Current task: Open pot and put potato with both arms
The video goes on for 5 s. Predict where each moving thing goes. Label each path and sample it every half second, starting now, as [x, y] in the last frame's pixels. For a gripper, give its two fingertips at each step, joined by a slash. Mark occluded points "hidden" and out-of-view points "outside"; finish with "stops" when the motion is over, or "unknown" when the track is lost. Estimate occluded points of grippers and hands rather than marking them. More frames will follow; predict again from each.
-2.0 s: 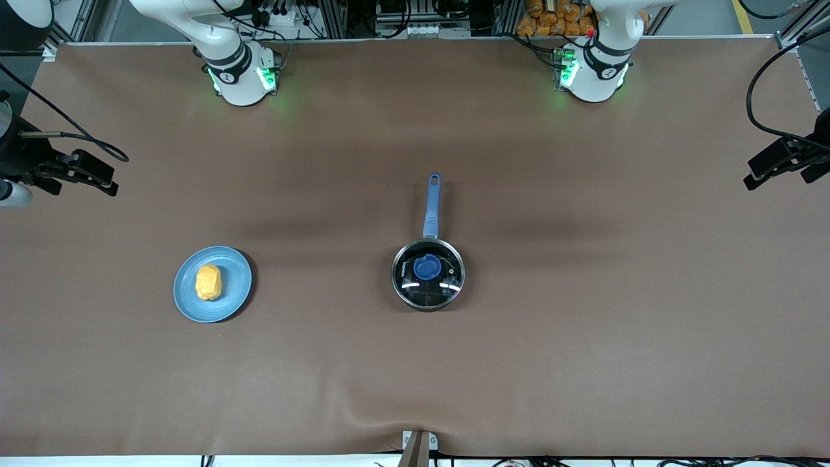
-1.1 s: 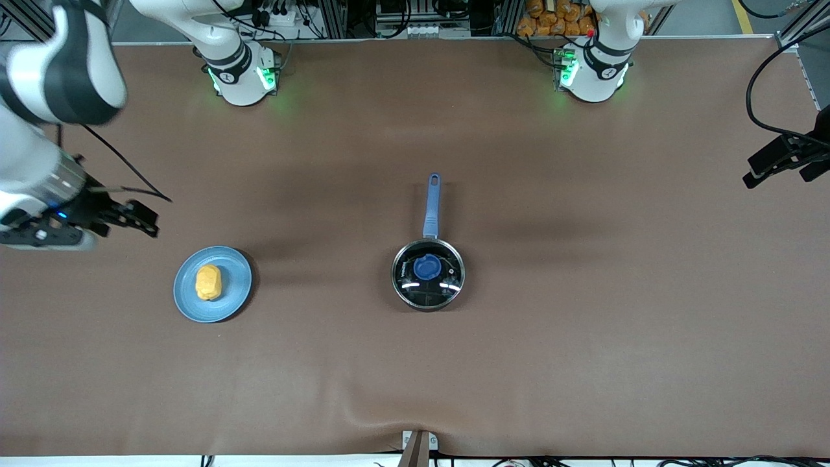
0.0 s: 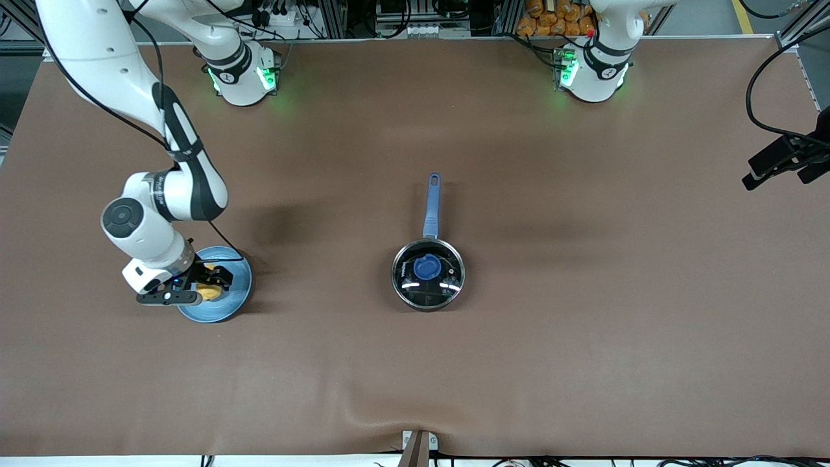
yellow potato: [209, 282] [208, 282] [207, 283] [208, 284] [225, 284] [236, 284] [251, 285] [284, 282] [306, 282] [311, 282] [314, 284]
robot's left gripper: [748, 186]/[799, 179] [748, 187]/[799, 179] [739, 192]/[789, 185] [669, 195]/[718, 188] [553, 203]/[600, 197] [457, 228]/[500, 221] [424, 262]/[463, 254] [411, 267]/[448, 260] [412, 272]/[448, 265] [411, 274]/[447, 267] [414, 275]/[440, 270]
robot's right gripper: [189, 288]/[224, 287] [198, 290]/[230, 290] [201, 295]/[223, 294] [195, 296]/[218, 295] [219, 294]/[242, 294] [228, 295]/[251, 295] [242, 295]/[264, 295] [278, 293]/[300, 294] [299, 292]/[321, 293] [307, 292]/[329, 295] [308, 293]/[329, 296]

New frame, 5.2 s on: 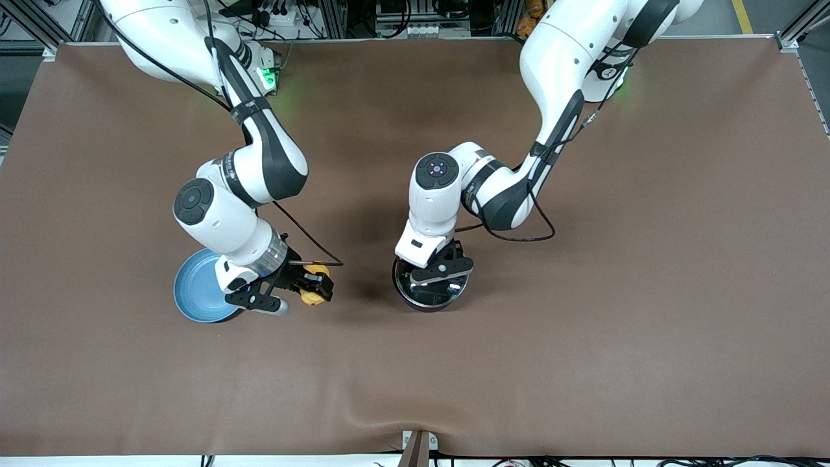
yellow potato: [315, 284] [345, 277] [377, 274] [412, 274] [427, 276] [430, 279] stops
glass lid with blue knob: [432, 272] [452, 281] [502, 274] [570, 256] [597, 254] [594, 262] [592, 271] [589, 276] stops
robot's left gripper: [416, 276]/[438, 271] [426, 287]/[447, 281] [487, 283]/[506, 277] [567, 255]/[587, 252] [593, 258]/[612, 255] [580, 267]/[597, 265] [586, 275]/[603, 274] [579, 280]/[601, 277] [576, 281]/[609, 277] [590, 271]/[626, 267] [627, 238]/[671, 232]
robot's right gripper: [308, 293]/[329, 297] [323, 290]/[344, 294] [384, 274]/[407, 275] [411, 281]/[433, 278] [418, 287]/[440, 284] [421, 287]/[442, 285] [415, 288]/[447, 284] [405, 285]/[441, 282] [350, 275]/[391, 276] [232, 273]/[278, 280] [169, 253]/[214, 261]

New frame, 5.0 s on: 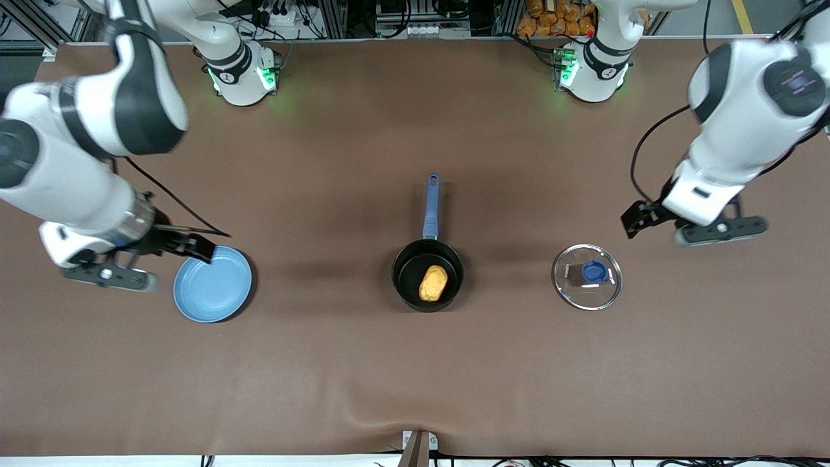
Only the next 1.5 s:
robot's left gripper: [629, 236]/[674, 229] [696, 197]/[750, 189] [730, 182]/[785, 171] [726, 173]/[782, 165]
robot's right gripper: [165, 252]/[210, 259] [101, 217]/[146, 222] [66, 178]/[112, 181] [52, 148]/[104, 152]

